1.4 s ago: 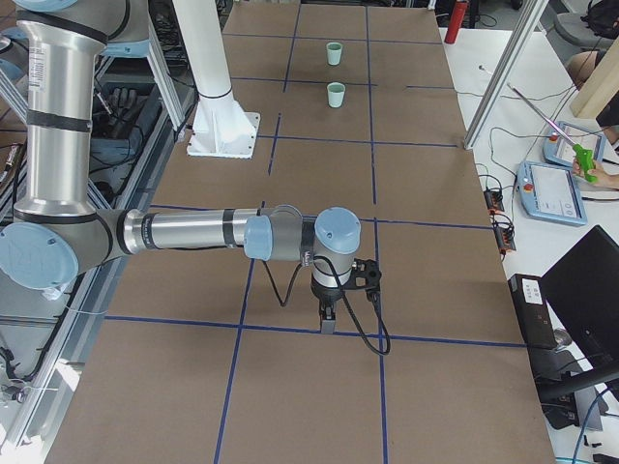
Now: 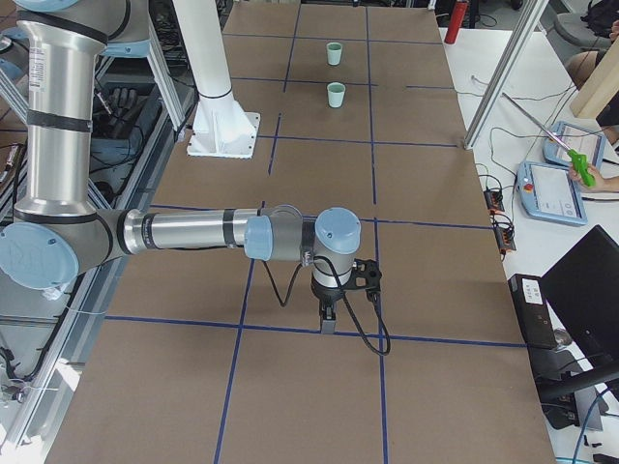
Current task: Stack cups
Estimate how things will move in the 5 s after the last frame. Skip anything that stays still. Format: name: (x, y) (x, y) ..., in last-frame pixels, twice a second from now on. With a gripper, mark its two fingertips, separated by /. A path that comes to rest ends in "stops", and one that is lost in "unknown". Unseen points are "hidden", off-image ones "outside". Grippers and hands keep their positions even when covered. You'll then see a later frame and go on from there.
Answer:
pale green cup: (334, 53) (334, 53) (334, 53) (334, 52) (334, 51) (334, 50) (337, 51) (339, 56) (337, 70) (337, 76) (337, 78)
right gripper: outside outside (334, 48)/(334, 43) (333, 47)/(333, 43) (333, 46)/(333, 43) (333, 45)/(333, 43) (336, 46)/(334, 43) (337, 50)/(335, 47) (335, 64)/(333, 61) (335, 71)/(333, 68) (335, 72)/(334, 69)

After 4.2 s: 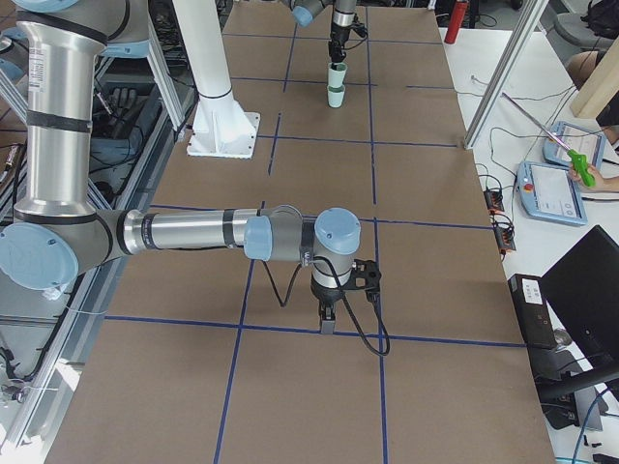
pale green cup: (337, 75) (337, 77) (337, 79) (336, 89) stops
right gripper: (335, 70)/(333, 67) (335, 71)/(333, 68) (336, 72)/(333, 69) (339, 72)/(331, 64) (350, 59)/(344, 50) (358, 48)/(355, 40) outside outside outside outside outside

